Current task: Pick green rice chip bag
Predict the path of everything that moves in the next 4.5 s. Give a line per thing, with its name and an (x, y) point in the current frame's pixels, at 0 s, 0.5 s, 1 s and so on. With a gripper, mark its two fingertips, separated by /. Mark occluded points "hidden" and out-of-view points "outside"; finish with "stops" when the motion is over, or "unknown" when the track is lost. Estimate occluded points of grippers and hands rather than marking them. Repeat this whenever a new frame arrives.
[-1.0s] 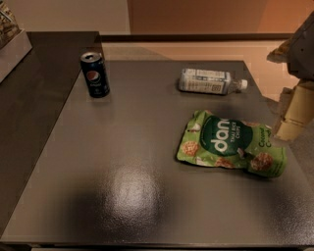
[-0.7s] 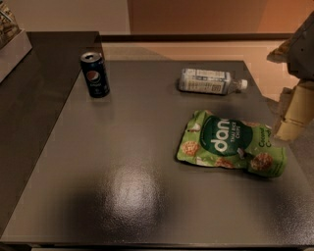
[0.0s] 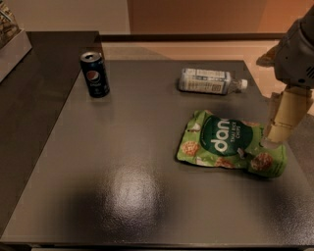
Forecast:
green rice chip bag: (232, 144) (232, 144) (232, 144) (232, 144) (232, 145) (231, 143) (230, 136) (226, 115) (222, 95) (219, 81)
robot gripper: (268, 145)/(258, 62) (261, 153)/(250, 77) (256, 163)/(246, 90) (253, 174)/(244, 101) (247, 172)/(241, 113) (240, 163)/(238, 119) (237, 152)/(237, 114) (235, 132)/(235, 92) (233, 112)/(232, 71) (230, 100)/(229, 56)

